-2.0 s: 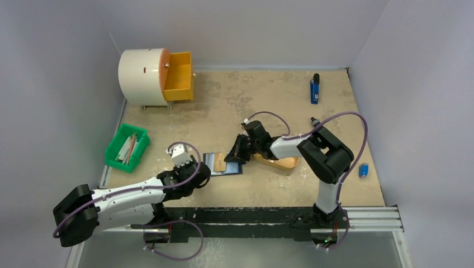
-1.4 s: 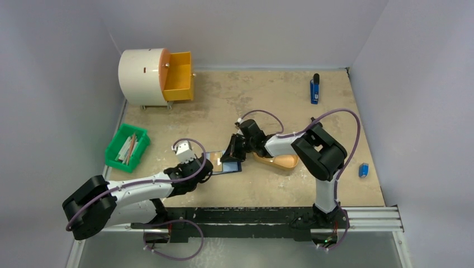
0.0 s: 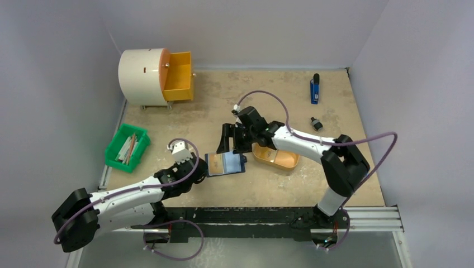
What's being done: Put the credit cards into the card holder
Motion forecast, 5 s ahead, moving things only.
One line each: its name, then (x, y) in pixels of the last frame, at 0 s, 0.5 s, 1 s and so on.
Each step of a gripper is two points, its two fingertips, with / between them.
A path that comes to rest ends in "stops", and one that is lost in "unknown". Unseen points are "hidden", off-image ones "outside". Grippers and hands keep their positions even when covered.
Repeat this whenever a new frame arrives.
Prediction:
robot's left gripper: (197, 168)/(201, 166) (207, 160)/(218, 158) stops
robot's right gripper: (218, 152)/(233, 152) (263, 145)/(274, 145) (266, 151)/(279, 155) (265, 150)/(275, 157) (261, 148)/(270, 155) (262, 149)/(272, 155) (264, 149)/(271, 154) (267, 151)/(270, 153) (271, 153)/(273, 154) (275, 156)/(275, 156) (277, 156)/(277, 156)

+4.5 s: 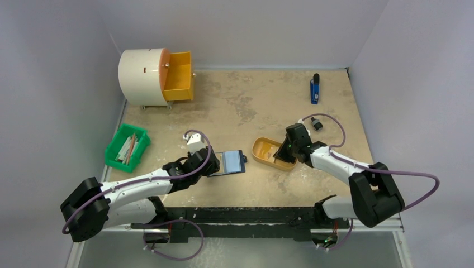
gold credit card: (270, 153) (270, 153) (271, 152) (265, 140) (252, 152) (250, 157) (248, 159) (246, 163) (243, 168) (240, 169) (233, 168)
robot's left gripper: (210, 163)/(218, 161) (209, 163)/(218, 161) (208, 163)/(217, 161) (205, 161)/(214, 159) (212, 161)/(223, 159) (224, 158)/(235, 158) (227, 160)/(231, 159) (227, 159)/(228, 159) (227, 160)/(228, 160) (223, 160)/(227, 160) (217, 158)/(224, 157)
robot's right gripper: (275, 156)/(275, 156) (277, 156)/(277, 156) (277, 156)/(277, 156) (270, 139)/(270, 139) (253, 154)/(254, 154) (254, 156)/(254, 156) (252, 156)/(252, 156) (250, 161)/(250, 161) (247, 165)/(247, 165) (242, 165)/(242, 165) (235, 163)/(235, 163)

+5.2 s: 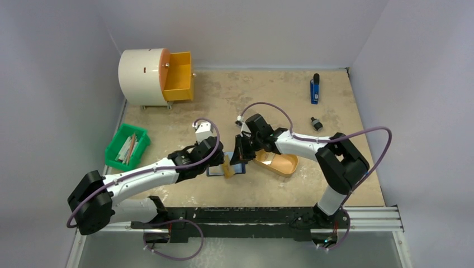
robot's left gripper: (216, 155)/(222, 154) (213, 161)/(215, 161) (209, 164)/(211, 164) (210, 164)/(211, 164) (209, 164)/(211, 164) (209, 164)/(211, 164) (209, 164)/(211, 164) (210, 164)/(211, 164) (209, 165)/(211, 164) (204, 161)/(207, 161) (204, 166)/(204, 166)

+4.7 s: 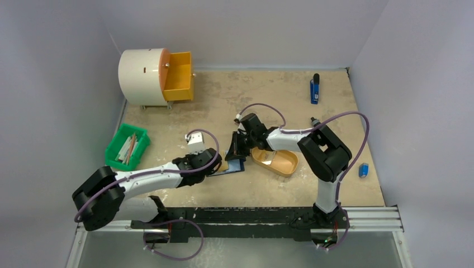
robot's right gripper: (226, 159)/(226, 159) (225, 160)/(225, 160) (222, 161)/(222, 161) (221, 162)/(223, 162) (221, 157)/(233, 158) (260, 151)/(268, 154) (267, 156)/(277, 162) (267, 153)/(275, 159) (269, 155)/(273, 158) (275, 159)/(276, 160) (278, 159)/(278, 159)

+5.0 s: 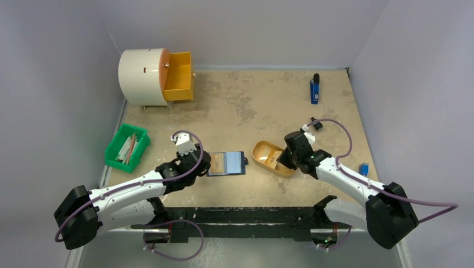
gold credit card: (272, 157) (269, 152) (266, 147) (258, 148) (249, 154) (247, 158) (248, 160) (248, 161) (246, 164) (245, 167) (244, 168)
robot's left gripper: (198, 160)/(206, 157) (198, 160)/(206, 157) (195, 159)/(203, 156) (193, 156)/(201, 153) (208, 155)/(218, 152) (226, 161)/(237, 160) (226, 161)/(236, 161) (227, 161)/(230, 161) stops
robot's right gripper: (278, 159)/(278, 160) (274, 152)/(274, 152) (273, 144)/(273, 144) (263, 139)/(263, 139) (251, 151)/(251, 151) (252, 156)/(252, 156) (253, 157)/(253, 157) (252, 157)/(252, 157) (250, 160)/(250, 160) (249, 164)/(250, 164) (247, 166)/(248, 166)

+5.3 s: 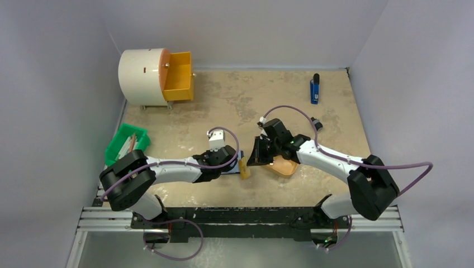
gold credit card: (244, 168) (244, 169) (241, 168) (237, 168) (231, 168) (226, 167) stops
robot's left gripper: (225, 161)/(226, 161) (225, 161)/(226, 161) (223, 162)/(224, 162) (220, 161)/(221, 161) (213, 156)/(217, 155) (211, 154)/(216, 153) (208, 163)/(209, 163) stops
robot's right gripper: (248, 164)/(248, 164) (248, 165)/(248, 165) (245, 163)/(245, 163) (239, 163)/(239, 163) (233, 162)/(233, 162) (227, 162)/(227, 162) stops

